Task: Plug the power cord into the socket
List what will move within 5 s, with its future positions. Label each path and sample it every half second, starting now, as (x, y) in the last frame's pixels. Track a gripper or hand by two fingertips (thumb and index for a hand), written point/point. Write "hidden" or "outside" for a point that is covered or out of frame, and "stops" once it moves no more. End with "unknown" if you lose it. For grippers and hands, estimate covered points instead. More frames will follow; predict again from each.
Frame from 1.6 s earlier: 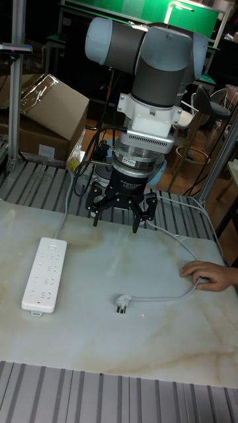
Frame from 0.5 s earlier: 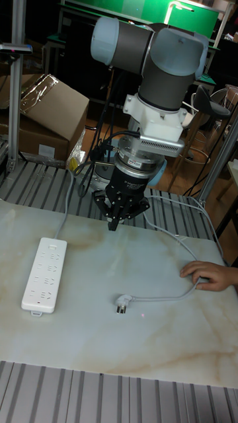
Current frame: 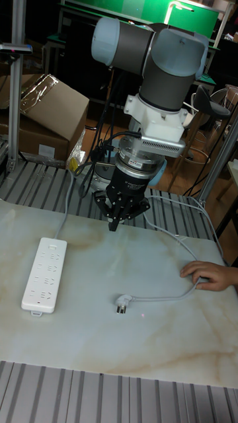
grey power cord plug: (124, 302) (124, 302) (125, 302) (127, 302) (126, 302) (125, 302) (125, 301) (125, 301) (127, 304) (129, 308) (122, 311)
black two-finger gripper: (110, 230)/(114, 231) (111, 231)/(115, 231) (112, 231)/(116, 232) (113, 231)/(117, 232) (113, 231)/(117, 232) (115, 231)/(118, 232) (117, 232)/(121, 233) (120, 233)/(123, 234) (120, 234)/(124, 234) stops
human hand: (197, 287)/(181, 276) (197, 287)/(189, 280) (197, 288)/(194, 283) (196, 291)/(193, 285) (194, 290)/(192, 285) (192, 289)/(190, 285) (191, 288)/(187, 284) (190, 287)/(186, 284) (191, 289)/(188, 285) (192, 290)/(190, 286) (185, 291)/(183, 287)

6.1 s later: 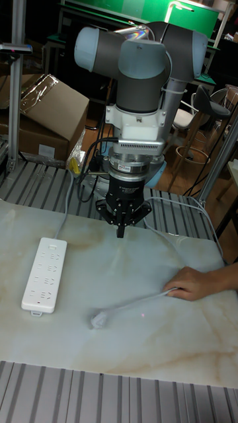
grey power cord plug: (99, 319) (97, 319) (94, 319) (94, 319) (94, 319) (94, 319) (94, 320) (94, 320) (94, 320) (94, 320) (89, 309)
black two-finger gripper: (118, 237)/(122, 238) (119, 237)/(123, 238) (120, 238)/(123, 238) (120, 237)/(123, 237) (120, 236)/(123, 237) (120, 236)/(123, 237) (119, 235)/(123, 236) (117, 233)/(121, 233) (111, 234)/(119, 233) (105, 234)/(117, 233) (101, 251)/(113, 249)
human hand: (167, 294)/(164, 291) (166, 297)/(162, 294) (165, 299)/(160, 297) (165, 299)/(160, 297) (164, 299)/(160, 297) (164, 299)/(160, 296) (164, 298)/(160, 296) (164, 298)/(160, 296) (164, 298)/(160, 296) (164, 298)/(160, 296) (158, 286)/(155, 283)

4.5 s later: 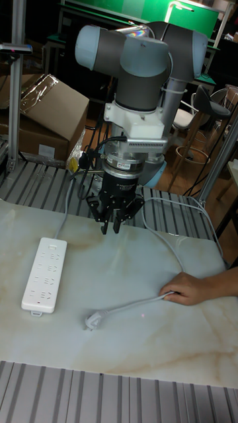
grey power cord plug: (94, 320) (89, 309) (84, 298) (85, 274) (87, 260) (90, 261) (92, 262) (94, 263) (96, 263) (106, 275) (117, 286)
black two-finger gripper: (105, 234)/(117, 233) (101, 251)/(113, 249) (97, 267)/(110, 265) (96, 285)/(106, 280) (95, 296)/(103, 289) (97, 297)/(103, 289) (97, 290)/(103, 282) (98, 283)/(102, 274) (98, 276)/(101, 267) (101, 270)/(104, 262) (103, 265)/(107, 257)
human hand: (164, 298)/(160, 296) (158, 286)/(155, 283) (152, 273)/(149, 269) (155, 265)/(153, 260) (158, 261)/(156, 256) (161, 265)/(159, 260) (162, 265)/(160, 260) (162, 265)/(160, 260) (163, 265)/(161, 261) (174, 276)/(170, 272) (185, 286)/(179, 283)

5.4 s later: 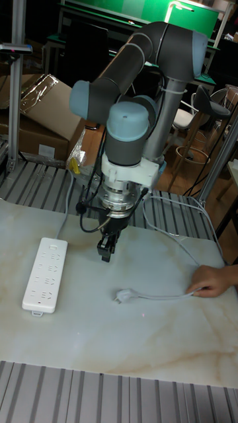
grey power cord plug: (125, 296) (112, 293) (102, 289) (105, 285) (107, 281) (109, 277) (111, 272) (112, 270) (112, 271) (111, 271) (110, 272)
black two-finger gripper: (106, 261)/(109, 253) (109, 262)/(112, 253) (113, 264)/(115, 256) (117, 270)/(119, 262) (119, 271)/(120, 263) (118, 267)/(119, 259) (116, 263)/(118, 255) (116, 264)/(117, 256) (115, 267)/(116, 260) (115, 269)/(116, 261) (114, 272)/(116, 263)
human hand: (194, 294)/(187, 293) (180, 284)/(174, 281) (167, 278)/(162, 274) (162, 282)/(158, 277) (161, 282)/(156, 277) (163, 278)/(157, 272) (165, 274)/(157, 267) (166, 272)/(158, 265) (166, 271)/(157, 264) (166, 272)/(157, 265) (166, 273)/(158, 266)

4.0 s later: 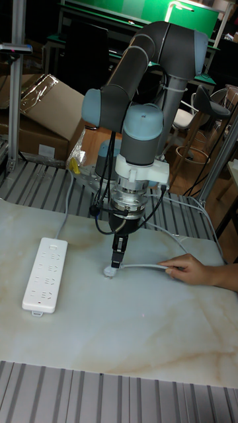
black two-finger gripper: (115, 267)/(116, 260) (115, 269)/(116, 261) (114, 272)/(116, 263) (114, 273)/(116, 264) (114, 272)/(115, 263) (113, 272)/(115, 263) (113, 274)/(115, 265) (112, 273)/(114, 265) (112, 271)/(114, 265) stops

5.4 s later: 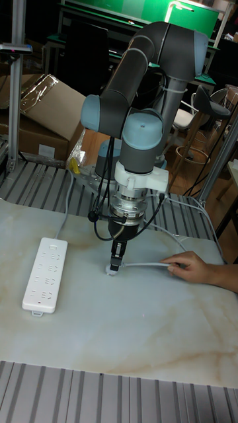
grey power cord plug: (113, 269) (112, 266) (110, 262) (108, 258) (106, 255) (106, 254) (107, 254) (107, 253) (105, 251) (106, 256) (103, 266)
white power strip: (45, 276) (46, 276) (47, 276) (49, 276) (55, 276) (77, 276) (91, 277) stops
black two-finger gripper: (114, 270)/(116, 265) (112, 267)/(114, 262) (110, 263)/(112, 258) (108, 259)/(110, 254) (106, 256)/(108, 251) (106, 255)/(108, 250) (107, 255)/(109, 250) (108, 254)/(109, 249) (106, 252)/(108, 247) (107, 257)/(108, 252) (104, 268)/(106, 262)
human hand: (168, 268)/(161, 261) (189, 273)/(179, 269) (178, 272)/(164, 269) (120, 265)/(97, 257) (87, 259)/(58, 247) (150, 257)/(133, 249) (195, 266)/(185, 262) (216, 298)/(208, 298) stops

